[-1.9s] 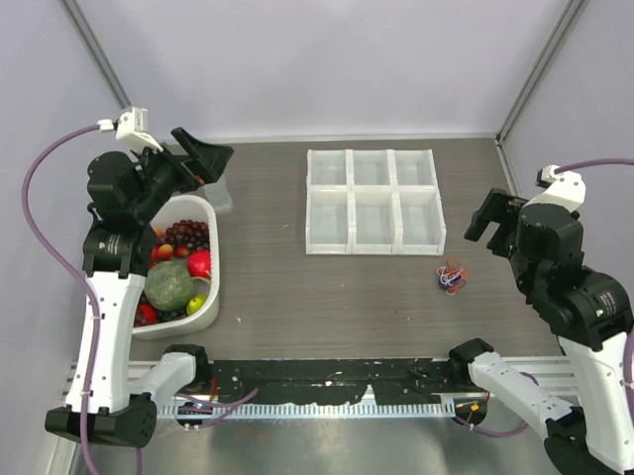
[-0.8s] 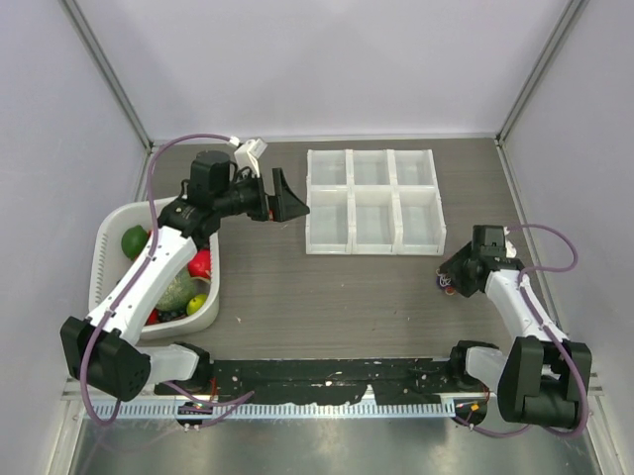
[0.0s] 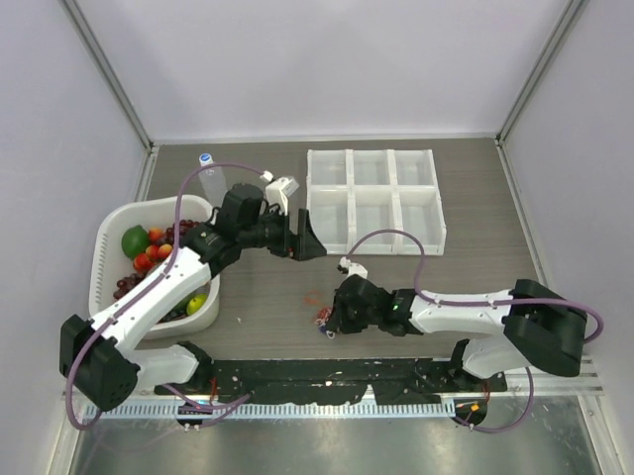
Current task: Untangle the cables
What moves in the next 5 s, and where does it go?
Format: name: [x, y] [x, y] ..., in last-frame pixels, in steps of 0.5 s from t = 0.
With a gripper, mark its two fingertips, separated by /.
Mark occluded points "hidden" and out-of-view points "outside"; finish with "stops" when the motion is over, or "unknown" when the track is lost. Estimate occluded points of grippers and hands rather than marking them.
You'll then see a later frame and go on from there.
white cable: [328, 324] [325, 323] [322, 322] [319, 322] [317, 319] [316, 315] [315, 311] [314, 309] [315, 309] [307, 298] [309, 289]
orange cable: [324, 316] [325, 316] [322, 315] [320, 315] [318, 313] [317, 311] [316, 308] [314, 307] [315, 306] [306, 295] [308, 284]
orange cable: [319, 308] [320, 312] [319, 311] [317, 310] [309, 313] [297, 318] [285, 323] [279, 326] [279, 326] [291, 314] [296, 301]
purple-blue cable: [326, 324] [327, 322] [325, 322] [322, 323] [320, 321] [318, 317] [317, 314] [316, 313] [317, 313] [307, 299] [309, 289]
robot's left gripper: [302, 244]/[325, 250] [296, 292]/[311, 293] [298, 297]/[309, 297] [304, 303]/[306, 303] [308, 273]/[308, 273] [279, 221]/[279, 222] [290, 196]/[294, 198] [278, 302]/[299, 305] [290, 305]/[312, 310] [305, 301]/[306, 301] [311, 278]/[311, 279]
robot's right gripper: [329, 326]/[330, 325] [334, 314]/[344, 313] [331, 316]/[343, 315] [323, 314]/[335, 313] [321, 309]/[327, 308] [328, 309]/[329, 309] [328, 291]/[346, 289] [322, 307]/[338, 306] [314, 310]/[330, 309] [314, 311]/[330, 311] [307, 297]/[321, 297]

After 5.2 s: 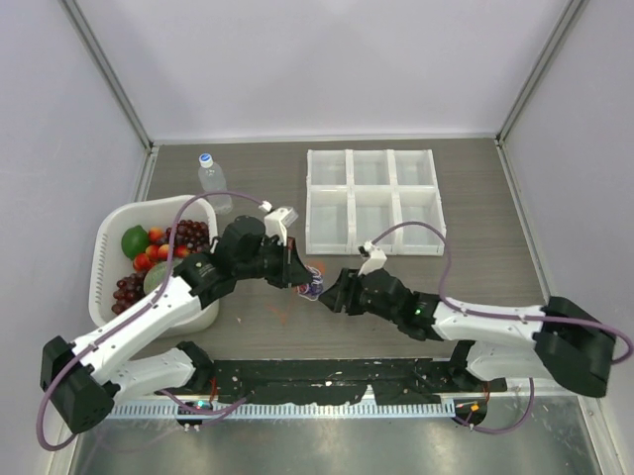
white cable: [312, 287] [311, 302] [308, 306] [310, 304] [324, 289] [340, 286] [343, 278] [338, 284] [336, 287] [332, 290] [332, 292]
orange cable: [311, 282] [309, 298] [306, 302] [308, 300] [322, 285] [339, 279] [341, 273] [339, 281] [342, 286] stops
orange cable: [295, 298] [298, 313] [293, 320] [291, 317] [281, 294] [285, 264] [288, 250] [289, 279] [299, 324] [300, 334] [300, 334]
purple-blue cable: [312, 287] [311, 302] [308, 306] [310, 304] [321, 292] [341, 286] [343, 277] [339, 282] stops
robot's left gripper: [311, 278]/[312, 278] [306, 307]/[307, 307] [304, 315]/[304, 315] [300, 312]/[300, 312] [276, 273]/[276, 273] [270, 238]/[271, 238] [257, 201]/[258, 201] [271, 279]/[274, 279] [290, 276]/[313, 279] [301, 277]/[323, 280] [308, 279]/[330, 283]
robot's right gripper: [320, 297]/[335, 297] [333, 283]/[345, 286] [306, 288]/[316, 287] [313, 290]/[314, 290] [355, 287]/[355, 287] [372, 290]/[372, 290] [392, 286]/[392, 286] [383, 264]/[383, 264] [364, 298]/[373, 299] [343, 284]/[352, 287] [342, 281]/[347, 283]

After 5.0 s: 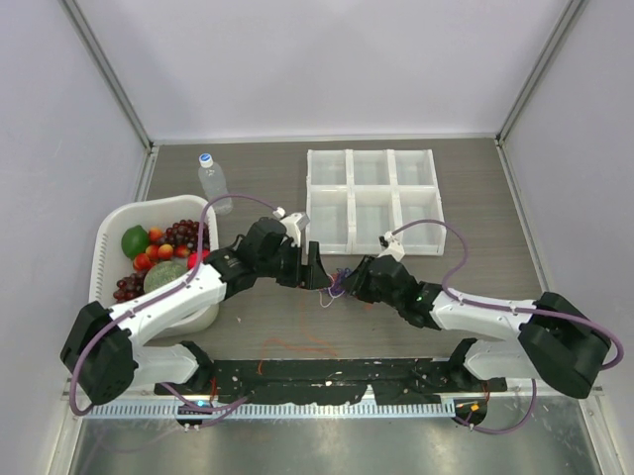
white cable: [332, 292] [331, 295] [329, 299] [327, 295] [335, 256] [350, 323] [345, 322] [322, 317] [326, 314] [332, 318] [339, 326]
orange cable: [346, 288] [347, 292] [349, 298] [347, 286] [325, 253] [342, 253] [354, 302] [325, 302] [318, 284] [293, 268] [279, 260]
orange cable: [300, 334] [300, 337] [300, 339] [300, 336] [308, 316] [293, 314] [298, 324] [292, 328] [290, 326] [284, 323] [280, 322]
purple-blue cable: [340, 282] [338, 285] [337, 288] [340, 273] [328, 238] [346, 238] [348, 291] [326, 287] [326, 266] [303, 261] [287, 261]
robot's left gripper: [308, 279]/[330, 282] [307, 284]/[332, 286] [313, 290]/[340, 292] [315, 289]/[339, 286] [296, 280]/[314, 273] [279, 281]/[297, 276] [284, 269]/[307, 270] [316, 273]/[334, 285] [325, 270]/[335, 271] [298, 270]/[298, 270] [265, 260]/[266, 260]
robot's right gripper: [342, 282]/[347, 284] [344, 284]/[344, 284] [336, 288]/[337, 288] [329, 288]/[330, 288] [336, 234]/[336, 233] [357, 217]/[358, 216] [337, 287]/[337, 287] [328, 282]/[328, 281] [321, 279]/[321, 279] [336, 276]/[336, 276] [348, 301]/[356, 300]

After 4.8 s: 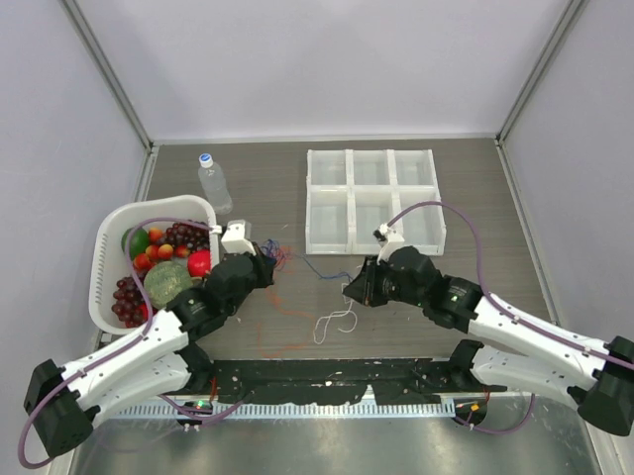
white cable: [335, 320] [343, 332] [350, 342] [342, 336] [344, 296] [362, 281] [408, 184] [416, 193] [416, 217] [416, 222] [416, 224]
orange cable: [280, 259] [278, 260] [275, 260] [276, 262] [277, 263] [279, 265] [282, 267] [283, 269] [285, 273] [288, 285] [294, 298]
purple-blue cable: [290, 259] [284, 264] [277, 267] [279, 267] [279, 267] [279, 268] [280, 270] [281, 272] [283, 274] [289, 280] [297, 290]
robot's left gripper: [272, 259]/[273, 259] [264, 259]/[265, 259] [267, 261]/[267, 261] [268, 262]/[269, 262] [270, 263]/[271, 263] [271, 265]/[272, 265] [272, 268]/[273, 268] [273, 270]/[274, 270] [275, 272]/[276, 272] [278, 274]/[279, 274] [287, 286]/[288, 286]
robot's right gripper: [344, 291]/[347, 291] [343, 306]/[354, 305] [334, 328]/[348, 321] [339, 320]/[339, 319] [347, 278]/[347, 278] [386, 216]/[387, 216] [437, 133]/[437, 133] [443, 146]/[444, 146] [428, 203]/[428, 203] [413, 217]/[413, 217] [406, 209]/[422, 211]

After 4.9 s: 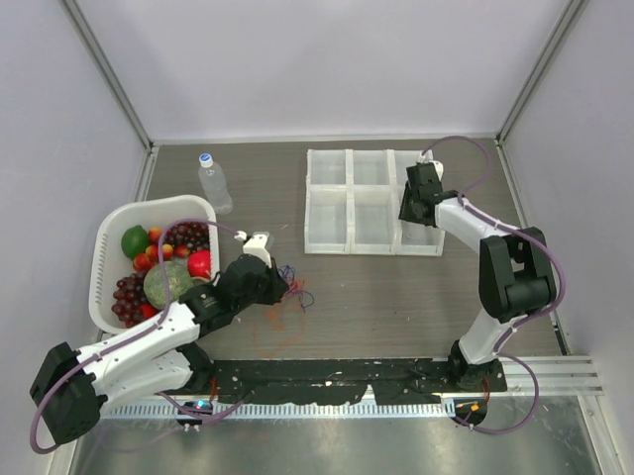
orange cable: [291, 295] [302, 305] [308, 311] [308, 311] [310, 305] [309, 301] [307, 296] [283, 266] [260, 220] [281, 212] [339, 227]
orange cable: [279, 328] [281, 332] [282, 334] [282, 334] [284, 334] [286, 332] [289, 330] [296, 325] [310, 320] stops
purple-blue cable: [294, 286] [305, 300] [311, 309] [309, 310] [310, 308] [314, 301] [317, 295] [338, 294] [369, 296] [378, 296] [380, 298]
robot's left gripper: [286, 284]/[286, 285] [298, 291]/[300, 292] [300, 292]/[317, 294] [299, 295]/[317, 297] [287, 297]/[309, 299] [289, 332]/[300, 331] [290, 314]/[290, 315] [253, 253]/[253, 253] [221, 203]/[222, 203] [266, 200]/[267, 200] [345, 213]/[345, 213]
robot's right gripper: [405, 215]/[416, 217] [379, 229]/[399, 230] [324, 316]/[338, 309] [321, 326]/[329, 320] [327, 312]/[339, 305] [316, 321]/[327, 308] [318, 306]/[318, 306] [371, 295]/[371, 295] [406, 297]/[407, 297] [390, 285]/[403, 287] [403, 282]/[416, 284]

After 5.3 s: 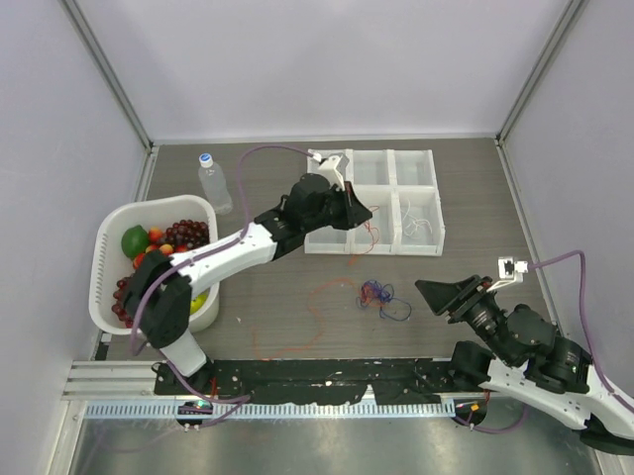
orange cable: [369, 233] [370, 211] [368, 212] stops
orange cable: [311, 320] [311, 320] [311, 320] [311, 320] [311, 320] [313, 320] [316, 321] [307, 313] [290, 299] [278, 287] [290, 280]
purple-blue cable: [382, 299] [382, 299] [382, 299] [379, 297] [375, 295] [373, 293] [372, 293] [357, 295] [331, 298] [307, 300] [290, 294]
robot's left gripper: [369, 212]/[369, 212] [370, 179]/[371, 178] [366, 183]/[367, 183] [330, 242]/[355, 237] [308, 307]/[333, 308] [325, 315]/[333, 315] [314, 316]/[333, 316] [337, 322]/[338, 322] [314, 276]/[315, 277] [305, 251]/[305, 252] [308, 251]/[308, 252]
robot's right gripper: [415, 282]/[426, 282] [405, 286]/[418, 286] [404, 286]/[417, 287] [386, 291]/[401, 293] [372, 298]/[389, 298] [367, 298]/[384, 298] [367, 300]/[383, 301] [366, 299]/[382, 299] [356, 286]/[373, 286] [330, 293]/[347, 290] [318, 298]/[334, 291]

